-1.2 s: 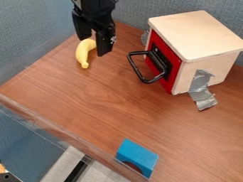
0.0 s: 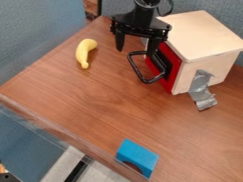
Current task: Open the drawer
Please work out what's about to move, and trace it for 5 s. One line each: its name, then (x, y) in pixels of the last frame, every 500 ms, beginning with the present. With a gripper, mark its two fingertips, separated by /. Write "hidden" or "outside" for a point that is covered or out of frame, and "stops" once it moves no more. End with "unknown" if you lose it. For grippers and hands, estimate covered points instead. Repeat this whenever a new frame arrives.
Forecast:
red-fronted wooden drawer: (180, 58) (180, 58) (180, 58) (180, 58) (180, 58) (180, 58) (175, 59) (167, 61) (157, 63) (149, 64) (142, 65)
red toy strawberry: hidden hidden hidden hidden hidden hidden hidden (171, 56) (161, 58) (153, 59) (147, 60)
black robot gripper: (119, 51)/(150, 56) (119, 54)/(147, 55) (120, 60)/(146, 58) (122, 69)/(148, 68) (125, 73)/(146, 72) (132, 75)/(141, 74) (129, 77)/(134, 77) (120, 79)/(126, 79) (109, 79)/(114, 80) (99, 79)/(104, 79) (91, 78)/(97, 78)

